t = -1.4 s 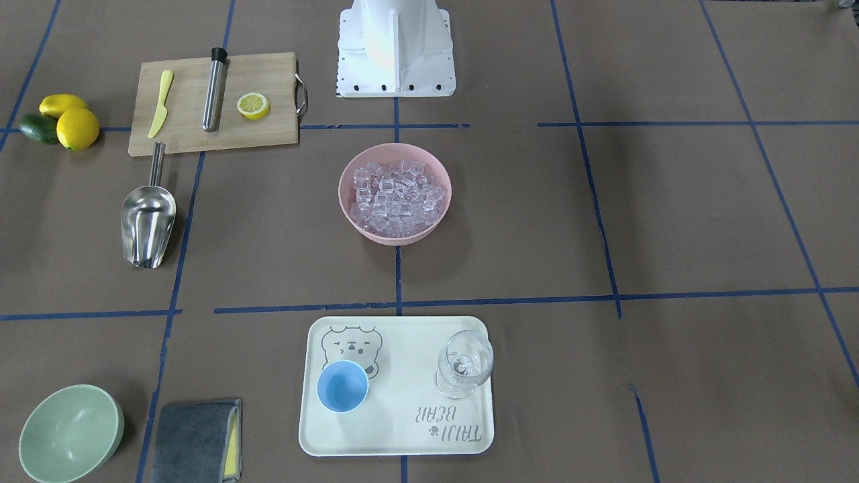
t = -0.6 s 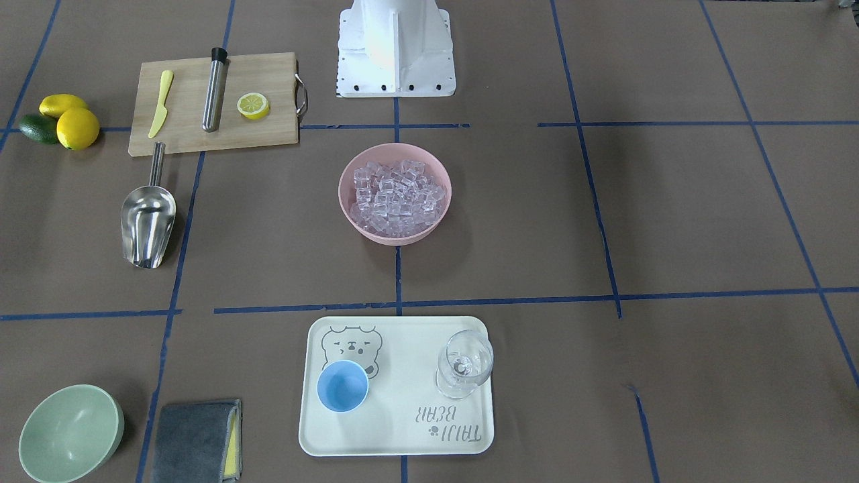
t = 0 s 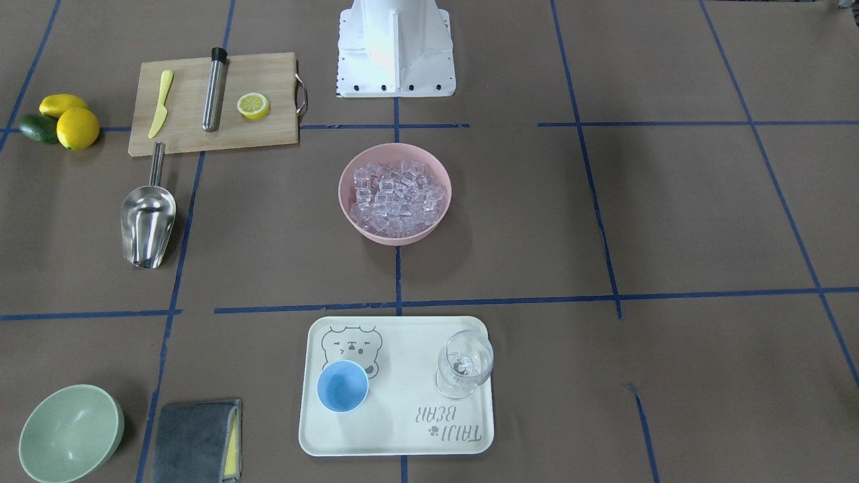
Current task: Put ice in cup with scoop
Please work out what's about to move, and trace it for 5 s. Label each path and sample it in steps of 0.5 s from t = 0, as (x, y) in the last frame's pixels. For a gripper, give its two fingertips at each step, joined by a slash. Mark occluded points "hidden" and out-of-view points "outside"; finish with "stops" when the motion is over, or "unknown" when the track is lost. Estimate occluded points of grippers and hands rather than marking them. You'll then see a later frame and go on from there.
robot's left gripper: outside outside (820, 255)/(768, 219) (667, 257)/(634, 213) (574, 242)/(556, 199) (516, 235)/(505, 193) (491, 234)/(481, 192) (476, 232)/(466, 191) (447, 226)/(438, 186) stops
robot's right gripper: outside outside outside outside outside (45, 213)/outside (132, 193)/(79, 197) (161, 180)/(113, 183) (168, 177)/(121, 180) (170, 177)/(122, 180) (178, 174)/(133, 176)

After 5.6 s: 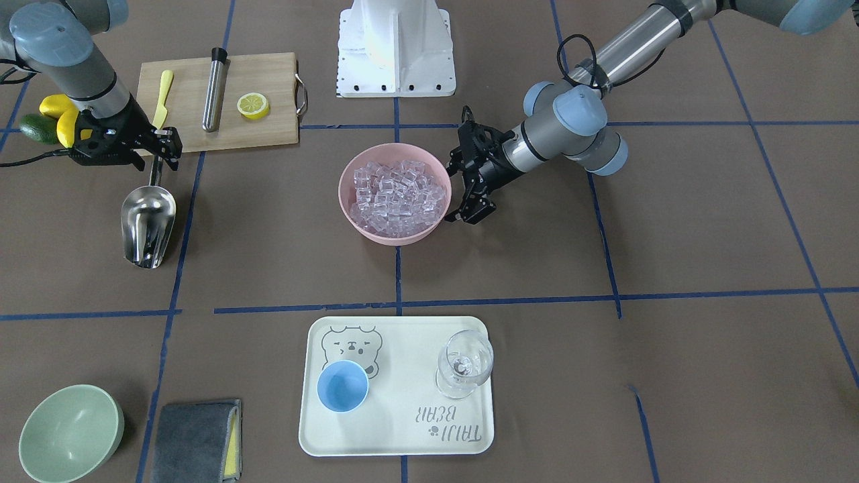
metal scoop: (149, 216) (151, 214) (165, 208) (179, 195) (211, 173) (252, 162) (293, 152) (332, 142) (337, 145) (343, 147) (349, 149)
robot's right gripper: (177, 167)/(142, 168) (168, 165)/(157, 165) (173, 161)/(162, 163) (165, 156)/(154, 161) (180, 134)/(170, 140) (215, 107)/(206, 114) (258, 90)/(250, 97) (282, 96)/(275, 103) (293, 98)/(286, 105) (294, 97)/(288, 104) (308, 102)/(302, 109)

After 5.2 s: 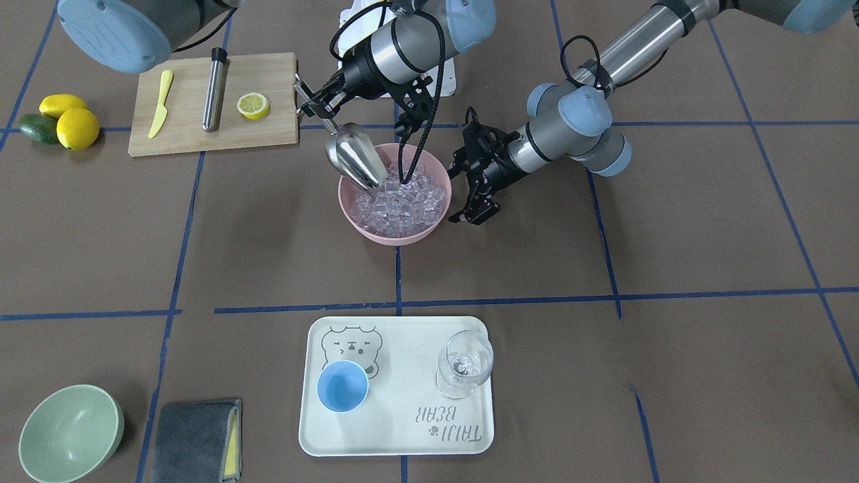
metal scoop: (352, 150) (364, 162) (368, 168) (371, 174) (373, 180) (374, 180) (375, 181) (376, 181) (376, 174) (364, 194) (329, 263)
portion of clear ice cubes: (392, 197) (392, 197) (394, 197) (397, 197) (400, 197) (400, 197) (399, 196) (398, 195) (394, 187) (378, 207) (343, 275)
single clear ice cube: (436, 193) (436, 193) (439, 191) (441, 189) (444, 187) (451, 190) (459, 194) (466, 197) stops
robot's right gripper: (312, 105)/(306, 112) (323, 118)/(318, 126) (329, 132)/(324, 139) (334, 142)/(328, 149) (330, 149)/(325, 156) (329, 155)/(323, 161) (330, 161)/(324, 168) (326, 157)/(320, 163) (326, 145)/(320, 151) (315, 143)/(306, 150) (276, 193)/(264, 200)

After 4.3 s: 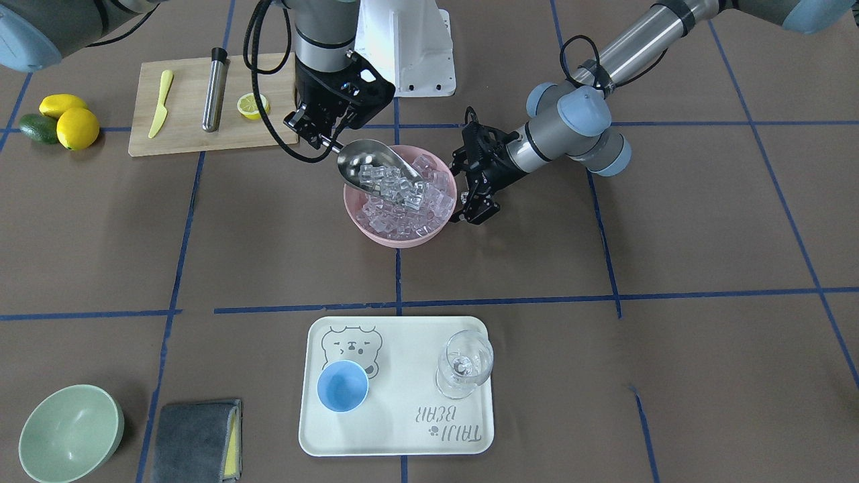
metal scoop: (376, 169) (341, 238) (307, 308) (286, 335) (274, 338) (269, 328) (265, 326) (261, 323) (254, 322) (248, 320) (225, 293)
portion of clear ice cubes: (391, 182) (356, 251) (321, 320) (304, 348) (298, 355) (305, 355) (326, 372) (345, 388) stops
robot's right gripper: (323, 140)/(315, 147) (290, 169)/(280, 175) (253, 243)/(241, 250) (236, 283)/(224, 292) (222, 275)/(210, 283) (213, 260)/(201, 270) (205, 253)/(194, 264) (198, 254)/(186, 265) (197, 254)/(185, 265) (209, 241)/(195, 249) (214, 212)/(197, 216)

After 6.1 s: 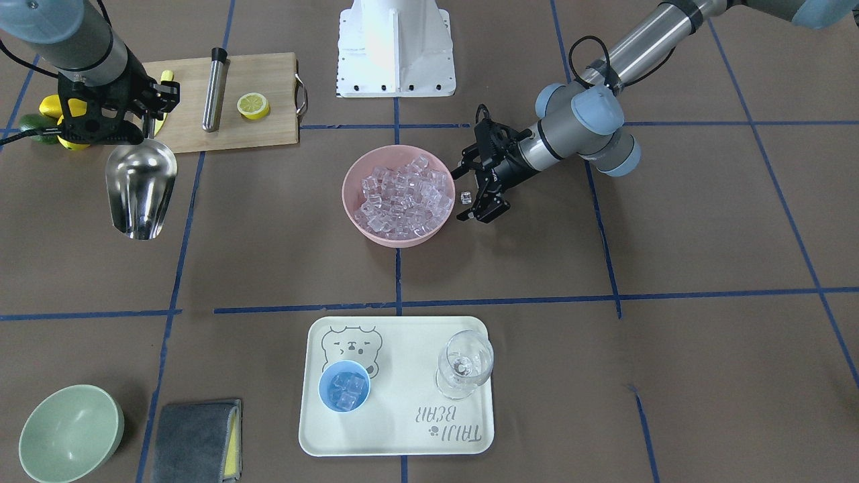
metal scoop: (141, 180) (147, 196) (153, 212) stops
robot's left gripper: (455, 223)/(446, 185) (455, 223)/(446, 184) (455, 222)/(446, 184) (454, 222)/(446, 184) (455, 223)/(446, 184) (457, 225)/(447, 186) (459, 227)/(449, 188) (464, 229)/(453, 190) (513, 255)/(492, 216) (606, 284)/(569, 246) (772, 283)/(719, 249)
robot's right gripper: (161, 115)/(147, 115) (169, 143)/(157, 142) (178, 162)/(168, 161) (186, 165)/(165, 162) (197, 170)/(150, 166) (141, 199)/(87, 199) (4, 207)/outside outside outside outside outside

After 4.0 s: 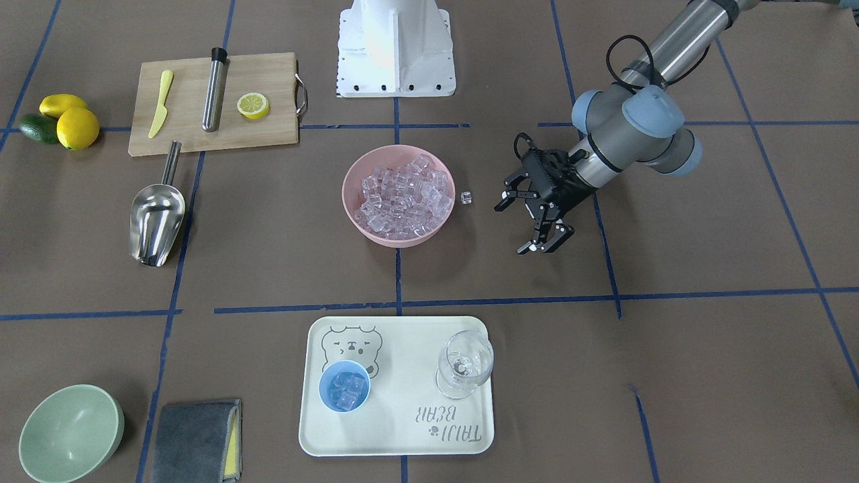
robot's left gripper: (518, 258)/(496, 218) (614, 285)/(576, 247) (784, 282)/(730, 249) outside outside outside outside outside outside outside outside

